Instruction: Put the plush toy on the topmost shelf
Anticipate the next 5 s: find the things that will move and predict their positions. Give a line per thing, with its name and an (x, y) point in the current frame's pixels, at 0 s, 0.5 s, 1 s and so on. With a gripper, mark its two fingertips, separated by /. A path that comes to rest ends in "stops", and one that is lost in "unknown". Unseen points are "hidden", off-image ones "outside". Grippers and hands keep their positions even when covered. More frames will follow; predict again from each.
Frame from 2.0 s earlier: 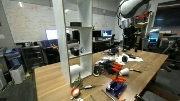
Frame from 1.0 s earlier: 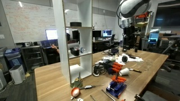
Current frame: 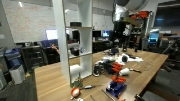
gripper: (120, 48)/(112, 47) (109, 54)/(99, 53) (97, 65)/(85, 62) (89, 70)/(78, 67) (86, 79)/(75, 78) (86, 81)/(75, 82) (83, 83)/(73, 83) (80, 87)/(71, 88) (80, 91)/(70, 92) (78, 94)/(73, 94) (77, 92)/(75, 92)

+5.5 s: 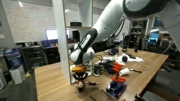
red and green plush toy: (81, 85) (88, 75) (94, 55) (97, 33) (93, 20) (86, 16) (79, 15) (78, 19) stops
metal digital caliper: (89, 83) (92, 88) stops
gripper: (82, 84)/(80, 84) (89, 74)/(87, 74) (95, 55)/(93, 55) (99, 30)/(97, 30) (93, 17)/(91, 17) (86, 13)/(84, 12) (78, 13)/(76, 12) (77, 18)/(75, 18) (79, 19)/(78, 18) (80, 19)/(78, 19) (82, 21)/(76, 20)

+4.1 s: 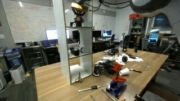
gripper: (79, 18)/(78, 18) (80, 19)/(78, 19) (82, 21)/(76, 20) (84, 20)/(76, 20) (84, 17)/(75, 16) (84, 18)/(75, 17) (92, 21)/(82, 20) (103, 24)/(93, 24) (113, 28)/(102, 28) (128, 34)/(117, 35) (128, 36)/(117, 36)

